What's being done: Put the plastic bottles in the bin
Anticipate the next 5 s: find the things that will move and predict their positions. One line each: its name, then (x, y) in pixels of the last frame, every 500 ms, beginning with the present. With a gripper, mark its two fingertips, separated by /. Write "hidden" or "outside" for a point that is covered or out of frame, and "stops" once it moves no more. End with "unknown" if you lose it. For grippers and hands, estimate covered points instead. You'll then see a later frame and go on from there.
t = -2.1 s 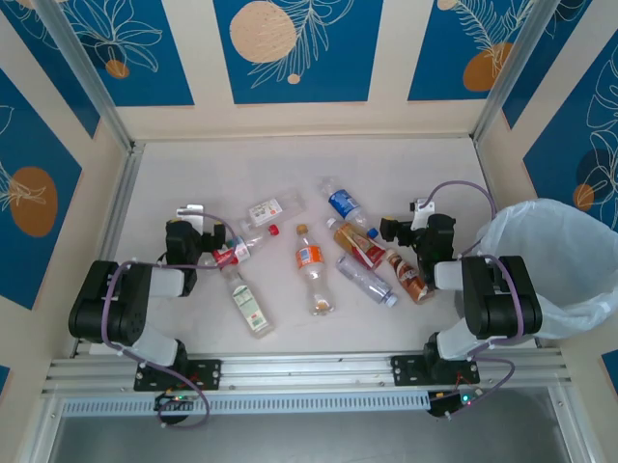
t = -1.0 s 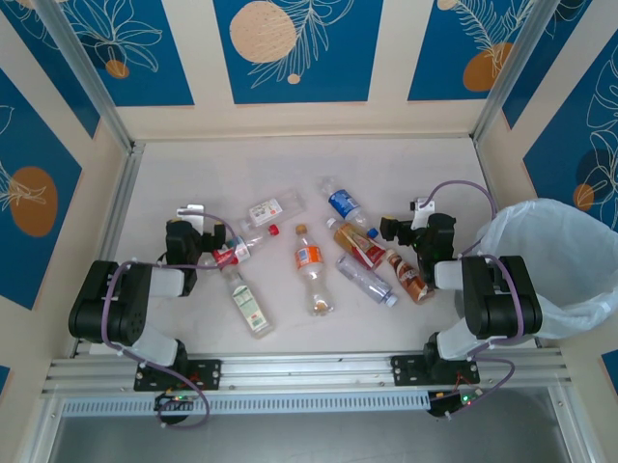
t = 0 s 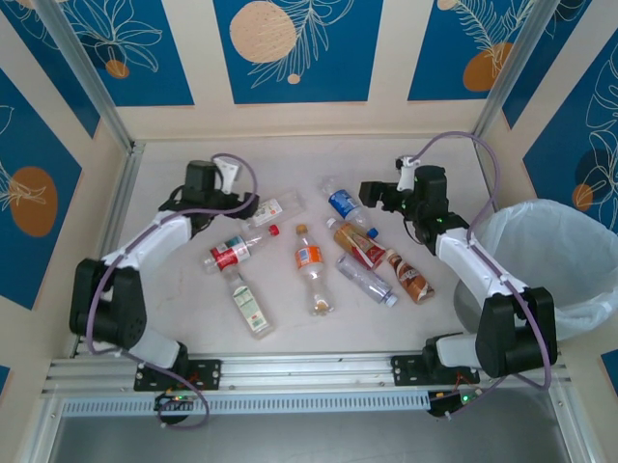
clear square bottle with white label: (273, 209) (273, 209) (268, 207) (264, 204) (295, 198) (316, 203) (326, 205) (338, 204) (361, 198) (417, 195) (520, 196)
robot's left gripper: (221, 190)/(252, 199) (255, 207)/(277, 224) (259, 209)/(274, 222) (260, 204)/(275, 216) (280, 193)/(296, 207) (309, 207)/(324, 223) (315, 210)/(329, 227) (318, 210)/(332, 228) (300, 198)/(324, 226) (256, 192)/(291, 203) (257, 197)/(292, 207)
robot's right gripper: (364, 185)/(394, 185) (353, 199)/(384, 202) (357, 198)/(388, 202) (360, 199)/(390, 208) (345, 199)/(366, 212) (333, 193)/(352, 205) (334, 191)/(351, 200) (339, 191)/(349, 195) (354, 190)/(367, 191) (400, 172)/(419, 168) (518, 172)/(547, 174)

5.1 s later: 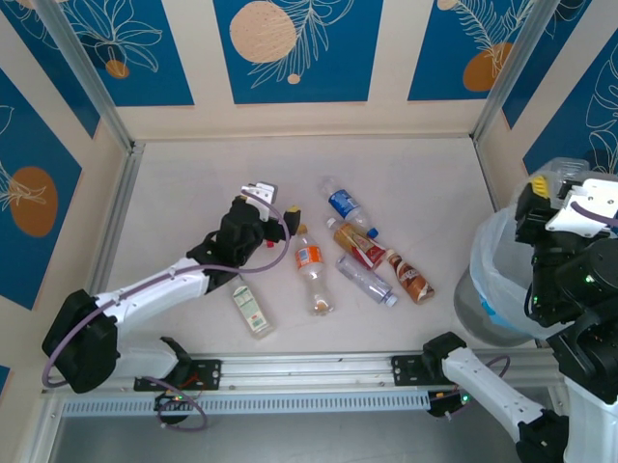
clear square bottle with white label: (541, 197) (533, 230) (529, 243) (525, 252) (522, 261) (518, 267) hidden hidden (514, 269) stops
robot's left gripper: (257, 198)/(292, 207) (247, 197)/(282, 201) (241, 198)/(275, 198) (239, 201)/(272, 199) (228, 206)/(261, 200) (218, 215)/(249, 203) (194, 235)/(221, 212) (189, 260)/(205, 228) (193, 270)/(204, 238) (200, 274)/(208, 247) (202, 264)/(208, 243)
robot's right gripper: (542, 177)/(574, 182) (541, 210)/(569, 218) (523, 230)/(546, 241) (523, 241)/(542, 254) (511, 237)/(544, 262) (512, 223)/(553, 253) (461, 185)/(501, 197) (384, 198)/(413, 186) (326, 230)/(353, 209) (310, 247)/(334, 220) (312, 247)/(337, 220)

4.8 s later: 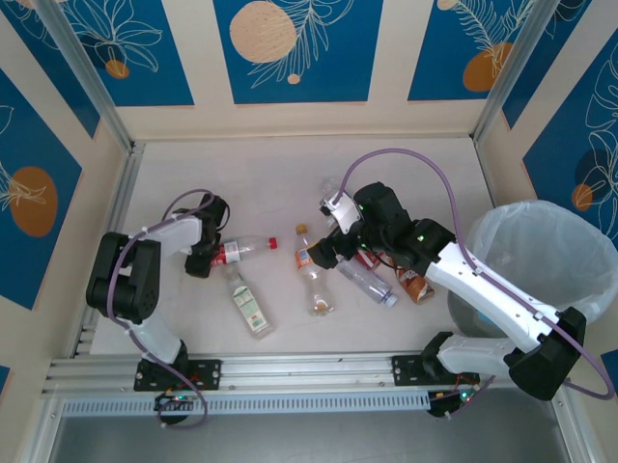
clear bottle with red label and red cap: (234, 251) (238, 232) (246, 216) (259, 209) (277, 207) (285, 206) (285, 206) (284, 205) (337, 196) (390, 186) (455, 180)
robot's left gripper: (201, 271)/(207, 249) (206, 250)/(212, 230) (210, 228)/(216, 208) (233, 197)/(246, 183) (264, 179)/(280, 173) (270, 176)/(285, 171) (266, 175)/(289, 167) (258, 171)/(283, 162) (207, 192)/(235, 174) (203, 212)/(230, 193) (213, 210)/(240, 193)
robot's right gripper: (311, 247)/(336, 220) (313, 244)/(339, 217) (301, 218)/(330, 214) (290, 210)/(314, 204) (272, 224)/(295, 222) (268, 223)/(285, 222) (271, 224)/(283, 222) (272, 225)/(284, 222) (296, 220)/(310, 216) (351, 200)/(368, 195) (432, 192)/(454, 192)

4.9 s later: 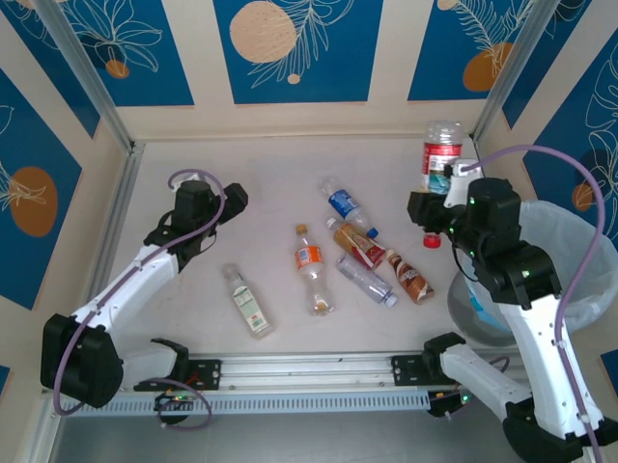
clear bottle with red label and red cap: (439, 180) (519, 180) (546, 208) (547, 223) (537, 236) (526, 252) (540, 266) stops
robot's left gripper: (211, 210)/(238, 193) (221, 207)/(248, 192) (230, 202)/(258, 191) (235, 201)/(262, 191) (235, 201)/(262, 191) (234, 201)/(261, 191) (232, 202)/(260, 191) (230, 201)/(258, 190) (229, 205)/(257, 193) (228, 207)/(256, 195) (224, 208)/(252, 195)
robot's right gripper: (415, 193)/(436, 192) (494, 192)/(519, 198) (524, 221)/(547, 233) (520, 233)/(537, 248) (514, 236)/(537, 261) (514, 231)/(541, 264) (510, 222)/(540, 256) (453, 202)/(487, 219) (398, 215)/(428, 220) (353, 257)/(381, 250) (341, 269)/(361, 261)

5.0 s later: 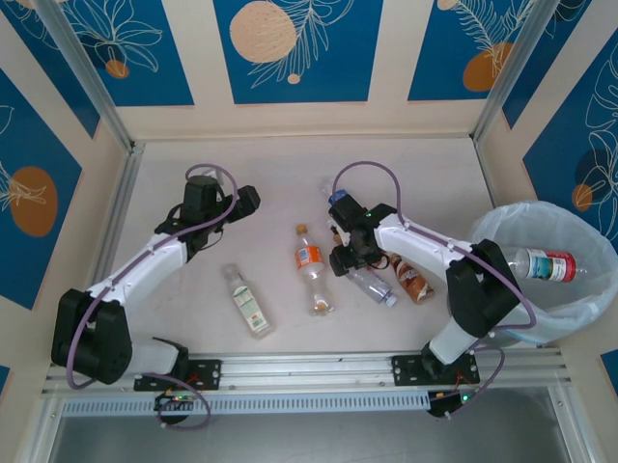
clear bluish bottle with white cap: (366, 280) (360, 287) (360, 287) (359, 287) (362, 281) (367, 272) (374, 259) (391, 236) (439, 209) (512, 197) (532, 226)
robot's left gripper: (224, 208)/(252, 195) (220, 210)/(249, 197) (220, 213)/(248, 199) (220, 214)/(248, 201) (220, 214)/(248, 201) (221, 214)/(249, 200) (222, 215)/(250, 202) (227, 216)/(254, 203) (258, 204)/(284, 201) (266, 203)/(292, 206) (267, 205)/(293, 208)
robot's right gripper: (341, 269)/(361, 261) (339, 273)/(357, 263) (338, 279)/(357, 268) (340, 277)/(355, 268) (341, 266)/(354, 259) (344, 256)/(357, 249) (351, 238)/(365, 232) (374, 213)/(389, 209) (424, 174)/(442, 174) (523, 167)/(547, 173) (560, 205)/(578, 218)

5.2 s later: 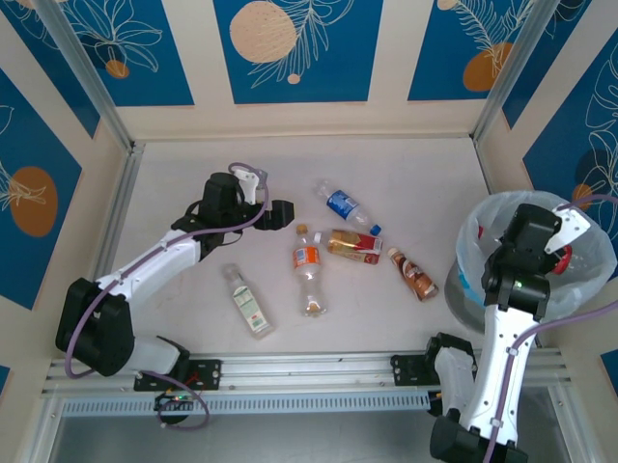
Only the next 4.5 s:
clear bottle with red label and red cap: (534, 251) (534, 250) (534, 249) (533, 248) (532, 248) (527, 254) (522, 261) (517, 267) hidden hidden
robot's left gripper: (267, 205)/(293, 208) (268, 206)/(294, 209) (270, 202)/(296, 205) (273, 201)/(299, 203) (273, 202)/(299, 205) (274, 203)/(300, 205) (275, 203)/(300, 205) (274, 203)/(300, 205) (255, 209)/(285, 206) (212, 253)/(246, 240)
robot's right gripper: (539, 229)/(553, 242) (527, 227)/(541, 239) (515, 220)/(551, 254) (524, 214)/(538, 257) (543, 238)/(537, 278) (543, 228)/(541, 256) (540, 227)/(541, 245) (537, 203)/(540, 229) (415, 179)/(442, 190) (367, 201)/(402, 201)

